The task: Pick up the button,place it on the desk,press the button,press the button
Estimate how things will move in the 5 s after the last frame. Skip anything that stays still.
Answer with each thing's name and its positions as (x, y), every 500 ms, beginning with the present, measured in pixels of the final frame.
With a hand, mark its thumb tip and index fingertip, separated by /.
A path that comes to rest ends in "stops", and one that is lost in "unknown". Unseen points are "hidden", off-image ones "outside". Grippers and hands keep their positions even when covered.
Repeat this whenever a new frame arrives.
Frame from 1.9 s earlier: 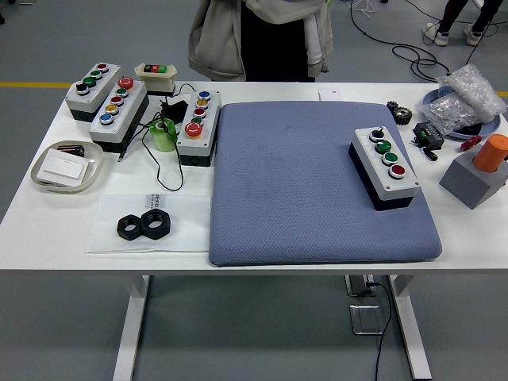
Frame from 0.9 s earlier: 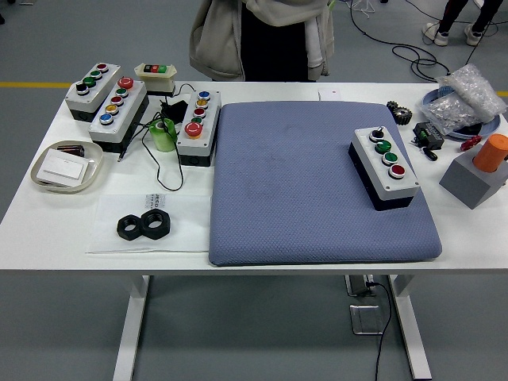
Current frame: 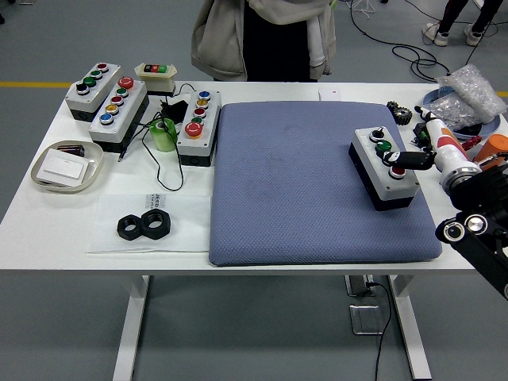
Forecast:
grey four-button control box: (384, 167) (384, 167) (384, 167) (386, 167) (386, 166) (366, 177) (333, 196) (329, 205) stops
five-fingered robot hand: (383, 156)/(416, 108) (364, 164)/(395, 113) (367, 174)/(399, 129) (370, 176)/(402, 144) (376, 180)/(402, 147) (364, 191)/(381, 155) (340, 210)/(339, 169) (340, 219)/(333, 175) (346, 220)/(333, 161) (360, 191)/(357, 122) (379, 187)/(370, 151)

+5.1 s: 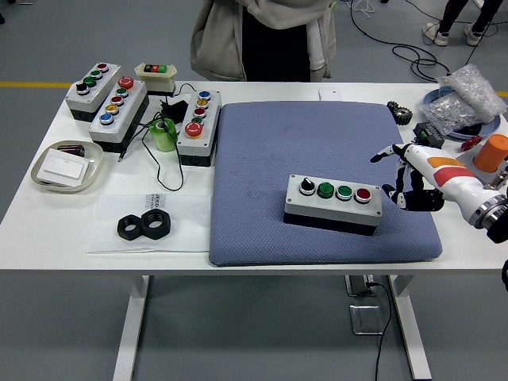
grey four-button control box: (333, 204) (333, 204) (333, 205) (329, 206) (329, 204) (329, 204) (328, 205) (329, 204) (329, 204) (337, 198) (355, 177)
five-fingered robot hand: (383, 187)/(371, 160) (377, 198)/(363, 184) (378, 207)/(364, 193) (372, 206)/(357, 190) (363, 196)/(348, 181) (356, 203)/(342, 189) (352, 206)/(338, 191) (357, 182)/(343, 167) (399, 116)/(418, 68) (460, 101)/(479, 72) (488, 96)/(504, 81)
human hand: outside outside outside outside outside outside outside outside outside (316, 158)/(305, 193) (347, 140)/(325, 164)

